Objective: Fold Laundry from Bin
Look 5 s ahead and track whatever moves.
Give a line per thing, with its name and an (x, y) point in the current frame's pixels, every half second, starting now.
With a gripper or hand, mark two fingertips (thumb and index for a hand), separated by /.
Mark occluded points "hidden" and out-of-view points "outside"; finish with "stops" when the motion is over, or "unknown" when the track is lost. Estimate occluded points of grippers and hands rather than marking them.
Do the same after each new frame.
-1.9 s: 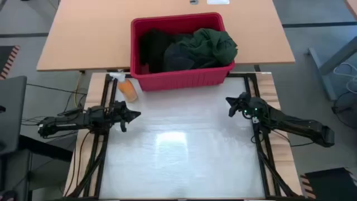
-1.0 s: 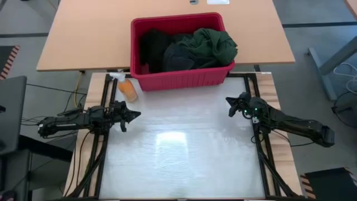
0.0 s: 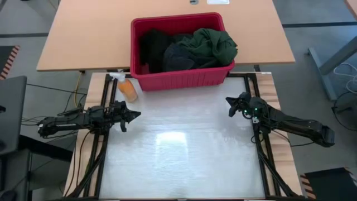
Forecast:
dark navy shorts: (182, 58) (182, 58) (182, 58) (182, 58) (182, 58) (182, 58) (182, 58) (182, 58) (182, 58) (185, 56) (186, 67)
operator's hand: outside outside outside outside outside (151, 189)/(163, 197) (153, 170)/(165, 190) (154, 169)/(166, 188) (153, 175)/(164, 191) outside outside
robot's left gripper: (141, 114)/(141, 114) (141, 114)/(141, 114) (142, 115)/(142, 115) (144, 107)/(144, 107) (167, 82)/(167, 82) (177, 54)/(178, 55) (174, 49)/(179, 56) (172, 52)/(177, 58) (175, 60)/(175, 61) (179, 46)/(179, 46) (157, 72)/(157, 72)
robot's right gripper: (225, 99)/(226, 98) (225, 99)/(226, 98) (225, 99)/(226, 98) (224, 96)/(225, 96) (223, 88)/(223, 87) (208, 96)/(208, 94) (199, 92)/(199, 91) (201, 87)/(202, 85) (201, 87)/(202, 86) (200, 85)/(201, 84) (200, 92)/(200, 90)

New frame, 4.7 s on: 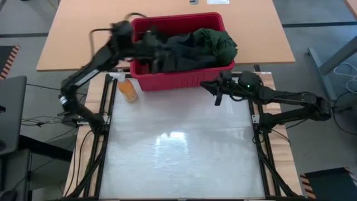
dark navy shorts: (186, 55) (186, 76) (186, 96) (186, 117) (179, 132) (172, 138) (169, 139) (168, 140) (164, 137) (161, 136) (160, 137)
robot's left gripper: (175, 51)/(175, 51) (151, 89)/(151, 89) (161, 119)/(161, 119) (180, 101)/(180, 101) (154, 150)/(154, 150) (134, 155)/(133, 158) (150, 154)/(148, 160) (172, 147)/(171, 155) (163, 140)/(162, 148) (162, 138)/(162, 138) (141, 122)/(141, 122)
robot's right gripper: (199, 85)/(200, 84) (200, 98)/(200, 96) (200, 103)/(199, 101) (214, 101)/(214, 99) (209, 120)/(209, 118) (197, 146)/(197, 146) (191, 156)/(191, 155) (195, 157)/(194, 152) (191, 150)/(189, 143) (177, 148)/(176, 142) (176, 148)/(176, 144)

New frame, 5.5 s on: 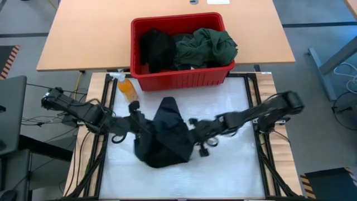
dark navy shorts: (165, 137) (195, 107) (190, 112) (189, 127) (188, 129) (187, 129) (187, 129) (187, 130) (188, 132) (190, 134) (190, 135)
robot's left gripper: (157, 122)/(157, 122) (160, 75)/(160, 75) (156, 123)/(156, 123) (155, 150)/(155, 150) (154, 153)/(154, 154) (153, 154)/(153, 155) (153, 154)/(153, 155) (153, 154)/(153, 155) (153, 155)/(153, 156) (150, 152)/(150, 159) (144, 155)/(142, 162)
robot's right gripper: (186, 143)/(186, 143) (221, 81)/(221, 81) (218, 124)/(218, 123) (212, 151)/(212, 148) (219, 163)/(218, 158) (222, 167)/(220, 162) (224, 167)/(220, 163) (216, 164)/(213, 160) (218, 168)/(218, 168) (221, 170)/(220, 170) (221, 170)/(220, 169)

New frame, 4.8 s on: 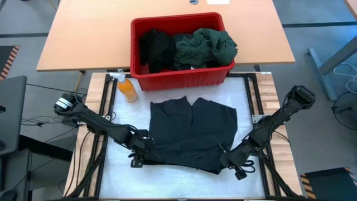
dark navy shorts: (191, 135) (190, 136) (190, 136) (190, 136) (192, 136) (193, 137) (192, 147) (183, 162) (186, 166) (191, 157) (192, 158)
robot's left gripper: (146, 151)/(145, 157) (144, 156)/(142, 163) (142, 161)/(138, 166) (144, 161)/(139, 165) (149, 162)/(146, 166) (152, 162)/(152, 162) (157, 150)/(157, 150) (155, 139)/(155, 139) (156, 144)/(156, 144) (175, 139)/(175, 139) (185, 150)/(185, 150)
robot's right gripper: (221, 170)/(221, 170) (221, 170)/(220, 169) (221, 170)/(220, 169) (220, 170)/(220, 169) (220, 170)/(220, 169) (219, 170)/(219, 170) (214, 173)/(214, 172) (216, 165)/(215, 165) (217, 161)/(217, 160) (209, 149)/(209, 149) (198, 150)/(198, 149)

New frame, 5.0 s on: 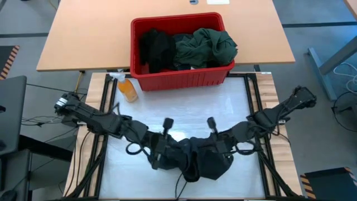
robot's left gripper: (185, 150)/(185, 150) (187, 153)/(187, 153) (190, 155)/(190, 155) (190, 156)/(190, 156) (192, 158)/(192, 158) (192, 158)/(192, 158) (192, 158)/(192, 158) (192, 158)/(192, 158) (194, 154)/(194, 154) (191, 154)/(191, 154) (192, 150)/(192, 150)
robot's right gripper: (198, 150)/(198, 149) (194, 156)/(194, 155) (193, 155)/(193, 155) (193, 155)/(193, 155) (194, 155)/(193, 155) (194, 155)/(193, 154) (194, 155)/(193, 153) (193, 153)/(191, 149) (190, 157)/(186, 147) stops

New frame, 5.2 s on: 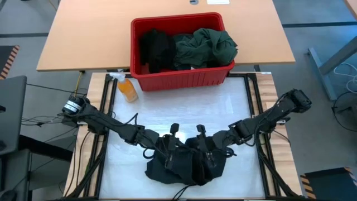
robot's left gripper: (191, 148)/(191, 148) (185, 142)/(185, 143) (184, 136)/(185, 140) (185, 138)/(185, 145) (183, 146)/(180, 153) (178, 157)/(178, 158) (186, 153)/(186, 153) (189, 147)/(188, 151) (189, 140)/(189, 148) (189, 143)/(188, 150) (188, 150)/(188, 151)
robot's right gripper: (190, 157)/(188, 149) (190, 153)/(189, 147) (189, 150)/(188, 143) (189, 149)/(188, 143) (189, 149)/(189, 143) (191, 150)/(191, 144) (190, 145)/(190, 145) (191, 146)/(191, 146) (190, 147)/(190, 146) (188, 144)/(188, 144) (188, 144)/(188, 142)

